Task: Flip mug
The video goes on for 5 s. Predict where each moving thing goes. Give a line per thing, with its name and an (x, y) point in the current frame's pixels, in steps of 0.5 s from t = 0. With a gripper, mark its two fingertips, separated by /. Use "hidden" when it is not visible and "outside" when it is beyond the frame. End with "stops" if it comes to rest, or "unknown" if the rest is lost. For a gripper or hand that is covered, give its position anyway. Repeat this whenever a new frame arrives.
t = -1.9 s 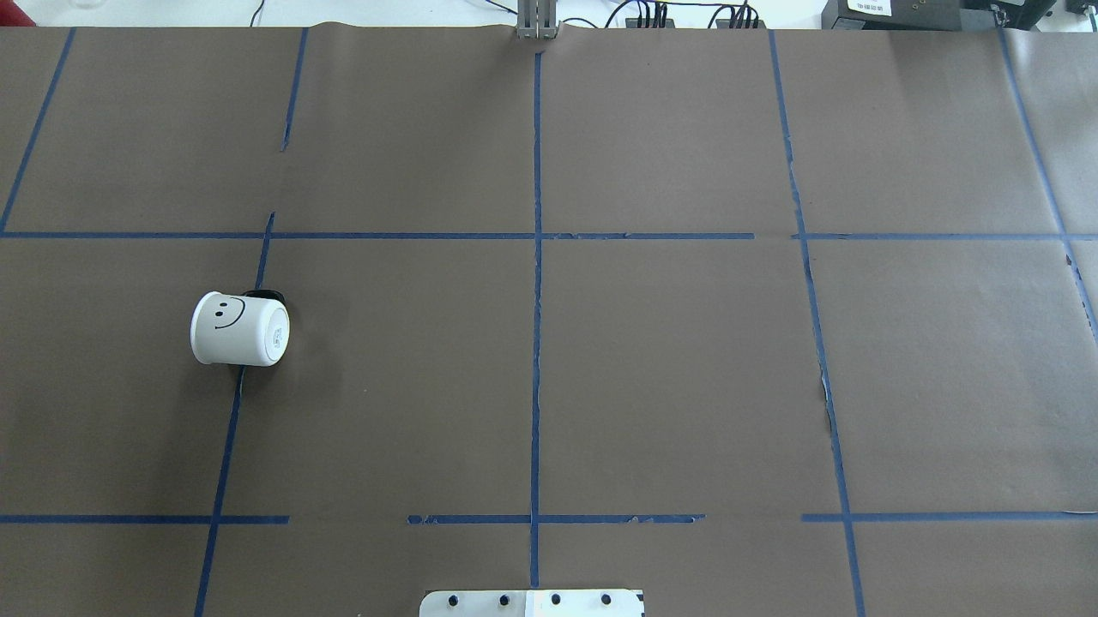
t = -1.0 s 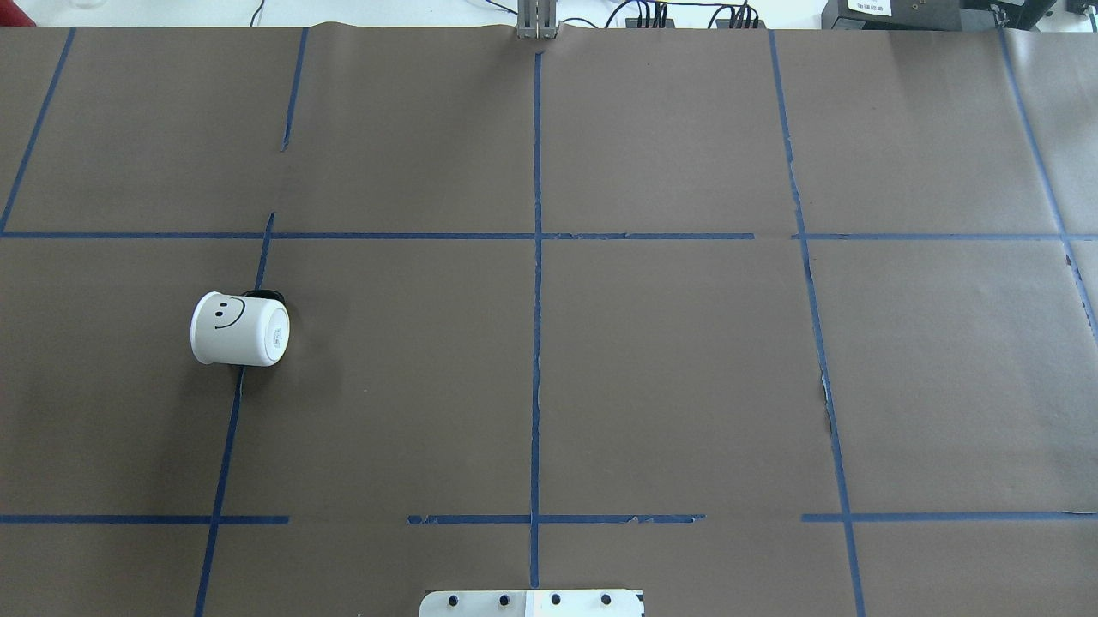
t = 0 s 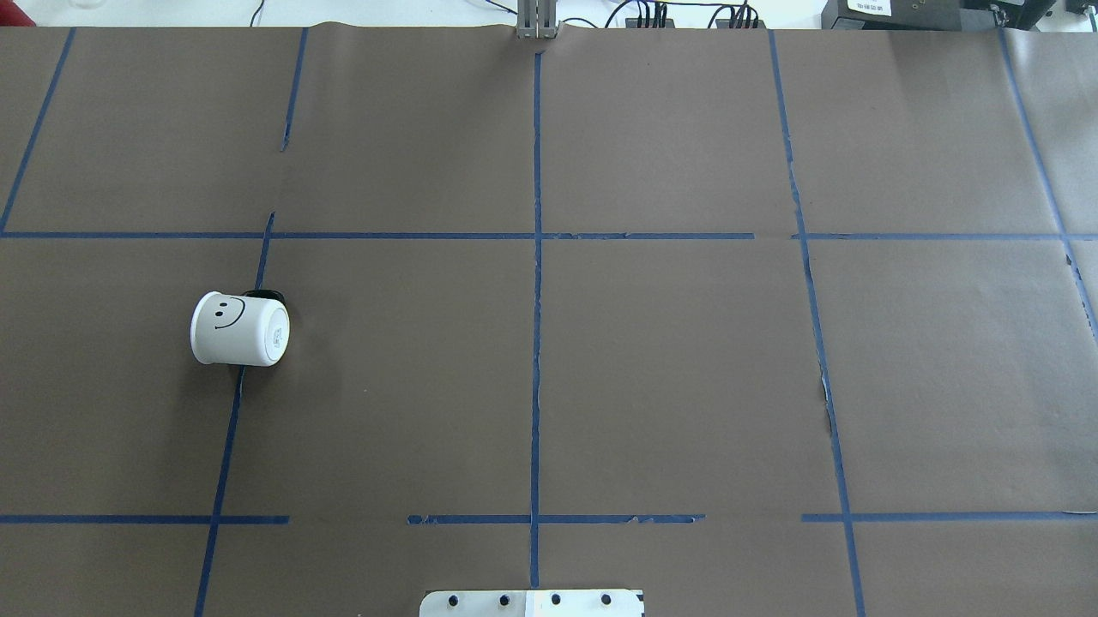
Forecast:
white smiley mug with black handle: (240, 327) (240, 327) (240, 327) (240, 327) (240, 327) (242, 329) (254, 324) (268, 317) (321, 297) (393, 268) (464, 268)
black two-finger gripper: outside (76, 195)/(72, 201) (117, 245)/(114, 250) (187, 297)/(184, 303) (221, 315)/(218, 322) (245, 315)/(241, 322) (255, 314)/(252, 320) (270, 308)/(267, 313) (325, 284)/(321, 289) (398, 251)/(393, 258) (473, 248)/(467, 256)

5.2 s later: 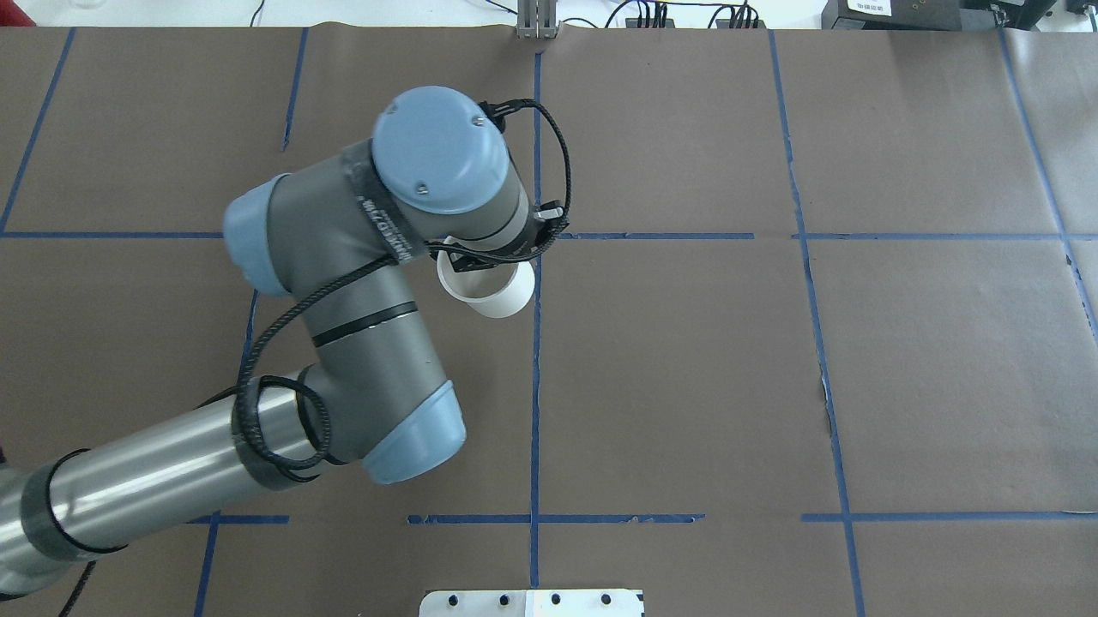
white smiley mug with black handle: (487, 278) (518, 329) (529, 352) (535, 358) stops
black two-finger gripper: (498, 257)/(492, 266) (527, 303)/(524, 311) (538, 326)/(534, 335) (544, 329)/(540, 341) (538, 305)/(532, 325) (437, 222)/(428, 240) (225, 123)/(213, 141) outside outside outside outside

